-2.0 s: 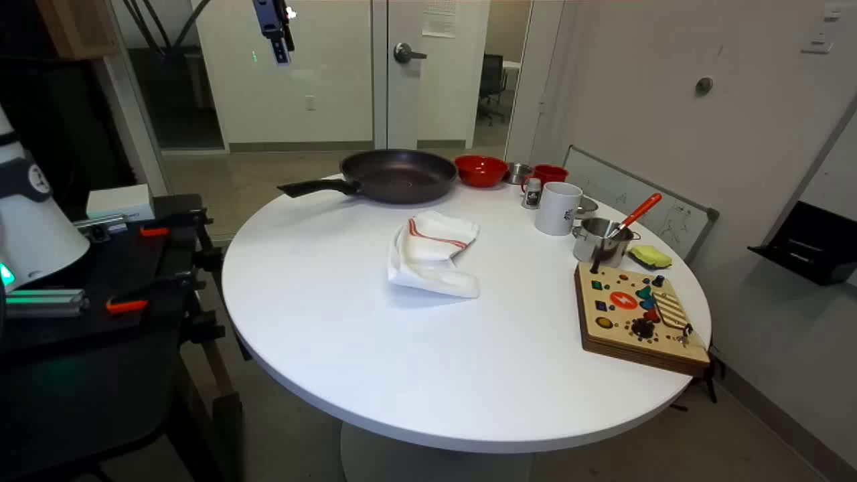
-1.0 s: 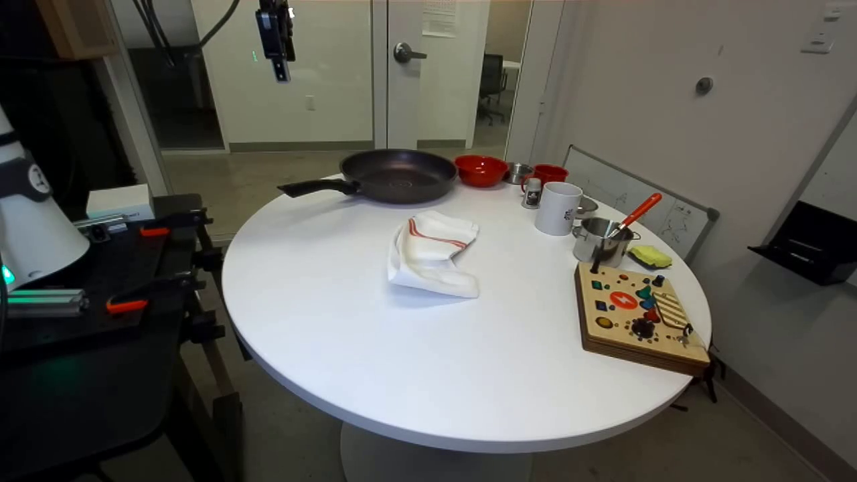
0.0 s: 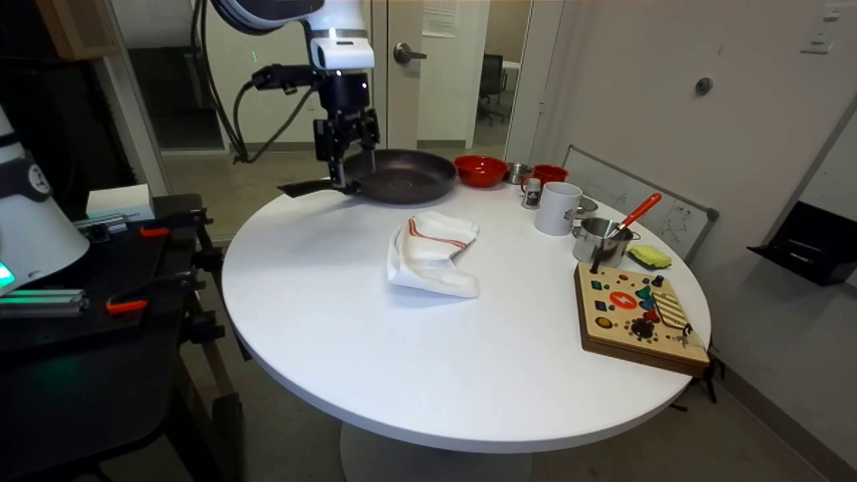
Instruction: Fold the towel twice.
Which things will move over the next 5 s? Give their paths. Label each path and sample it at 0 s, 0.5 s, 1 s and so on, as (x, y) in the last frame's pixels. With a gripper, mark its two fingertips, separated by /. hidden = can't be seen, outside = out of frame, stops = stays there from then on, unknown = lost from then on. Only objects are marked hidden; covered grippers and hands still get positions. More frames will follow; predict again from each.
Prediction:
white towel with red stripes: (433, 254) (433, 254) (432, 255) (425, 257) (418, 258) (429, 253) (432, 229) (417, 201) (400, 210) (392, 218) (392, 220)
gripper: (343, 186)/(370, 171) (372, 234)/(411, 223) (380, 255)/(430, 249) (358, 264)/(406, 273) (370, 263)/(387, 266) (399, 252)/(402, 252) (425, 195)/(427, 194) (409, 172)/(410, 171) (377, 194)/(379, 193) (367, 210)/(368, 208) (376, 207)/(377, 206)

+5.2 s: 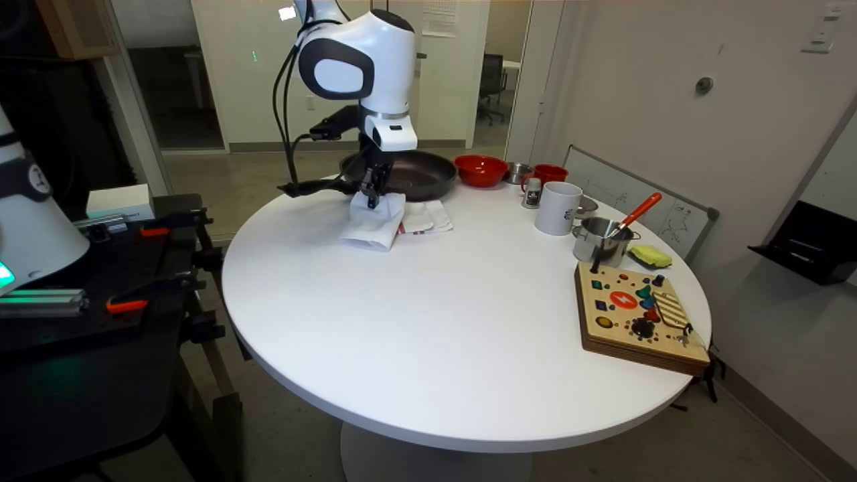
gripper: (374, 208)/(375, 207) (373, 212)/(374, 211) (373, 213)/(380, 205) (374, 216)/(388, 197) (386, 212)/(402, 193) (396, 208)/(417, 191) (402, 197)/(427, 183) (403, 198)/(429, 185) (411, 205)/(435, 195) (417, 216)/(439, 207) (422, 223)/(429, 220)

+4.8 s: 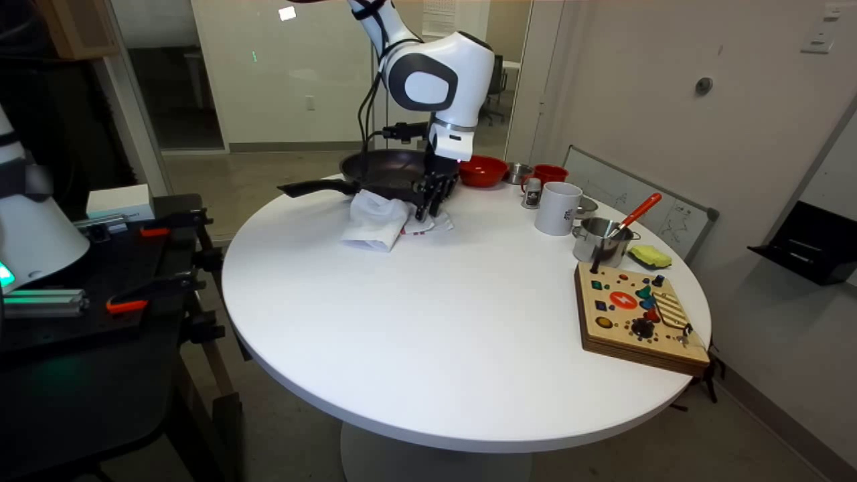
white towel with red stripes: (392, 220) (393, 220) (396, 220) (408, 221) (411, 219) (406, 214) (396, 215) (386, 216) stops
gripper: (420, 221)/(433, 215) (424, 222)/(425, 222) (425, 222)/(426, 222) (439, 208)/(440, 207) (430, 195)/(431, 195) (408, 175)/(409, 174) (370, 166)/(371, 166) (346, 184)/(346, 183) (335, 192)/(335, 192) (331, 212)/(332, 212) (332, 221)/(333, 221)

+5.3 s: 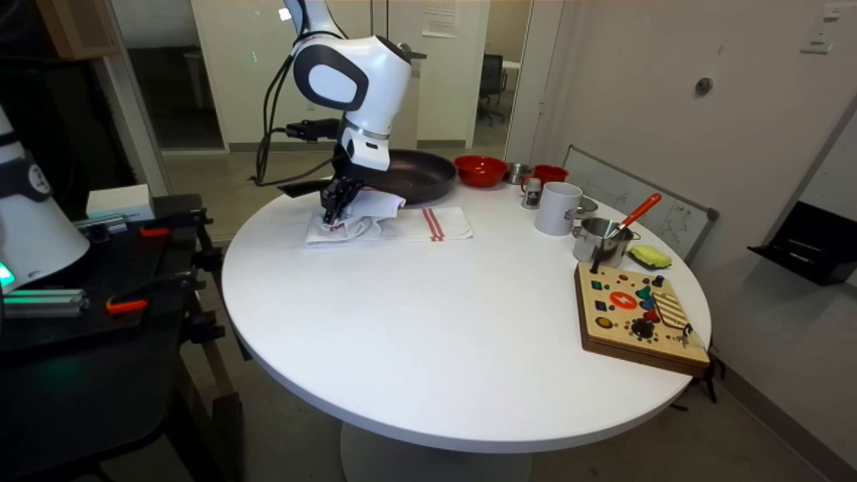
white towel with red stripes: (382, 220) (387, 221) (387, 221) (387, 221) (387, 221) (387, 221) (387, 222) (381, 222) (383, 222) (388, 222) (406, 218)
gripper: (330, 224)/(335, 220) (340, 209)/(356, 201) (372, 150)/(390, 142) (408, 179)/(428, 166) (428, 203)/(447, 189) (446, 225)/(466, 212) (447, 235)/(471, 225) (450, 234)/(468, 229) (453, 239)/(457, 238) (457, 245)/(457, 245) (471, 217)/(471, 217)

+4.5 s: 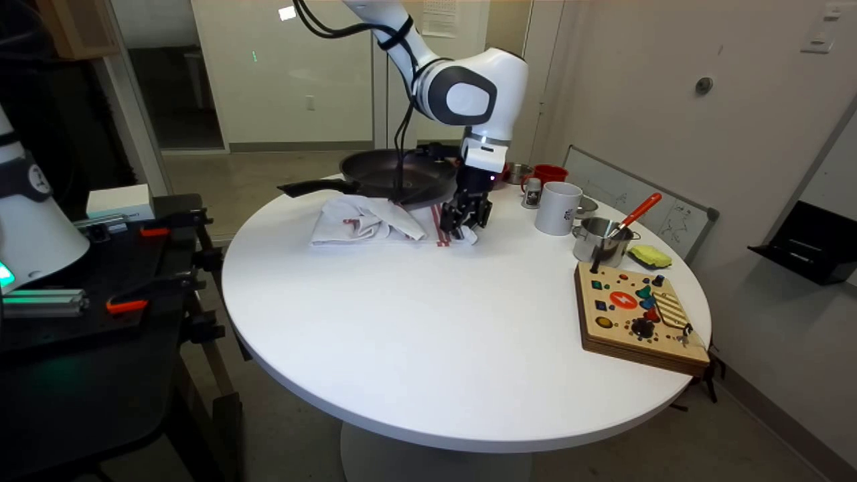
white towel with red stripes: (388, 222) (405, 218) (395, 213) (382, 213) (370, 213) (360, 213) (356, 215) (353, 217) (352, 218) stops
gripper: (458, 244)/(458, 244) (469, 214)/(470, 214) (432, 184)/(432, 184) (396, 174)/(396, 174) (378, 170)/(378, 170) (356, 172)/(356, 172) (340, 187)/(341, 187) (326, 198)/(327, 198) (323, 205)/(323, 205) (315, 221)/(316, 221) (314, 226)/(314, 226)

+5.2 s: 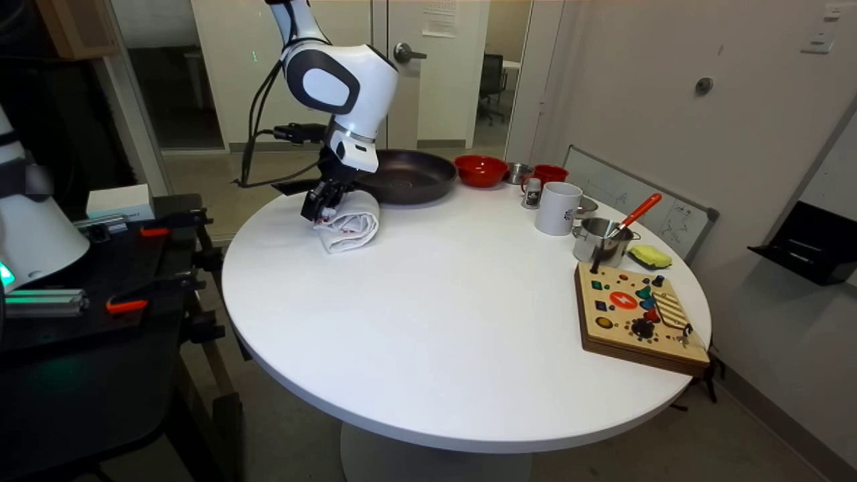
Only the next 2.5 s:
white towel with red stripes: (347, 222) (364, 224) (376, 232) (386, 240) (396, 247) (406, 253)
gripper: (315, 226)/(315, 226) (331, 225)/(331, 225) (344, 237)/(344, 237) (353, 247)/(353, 247) (375, 254)/(375, 254) (375, 255)/(389, 254)

